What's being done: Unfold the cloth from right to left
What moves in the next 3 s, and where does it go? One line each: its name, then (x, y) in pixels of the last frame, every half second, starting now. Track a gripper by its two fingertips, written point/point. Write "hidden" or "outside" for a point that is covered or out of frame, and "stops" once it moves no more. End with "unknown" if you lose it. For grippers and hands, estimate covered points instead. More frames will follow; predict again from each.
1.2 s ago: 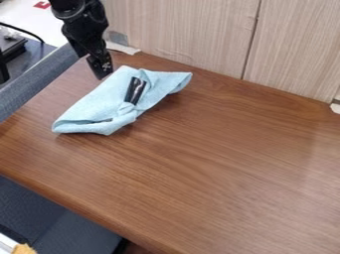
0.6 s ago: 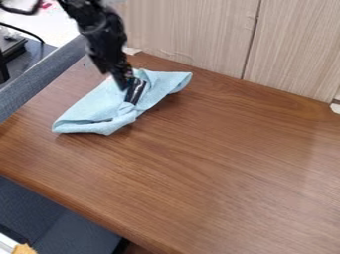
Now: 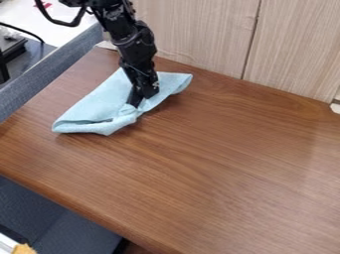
light blue cloth with black tape: (120, 100) (120, 101) (119, 98) (113, 96) (103, 94) (97, 96) (97, 98)
black robot gripper: (135, 88)/(152, 97) (139, 87)/(144, 90) (123, 63)/(128, 66) (97, 51)/(102, 53) (64, 47)/(69, 49) (52, 57)/(58, 59) (48, 58)/(60, 65)

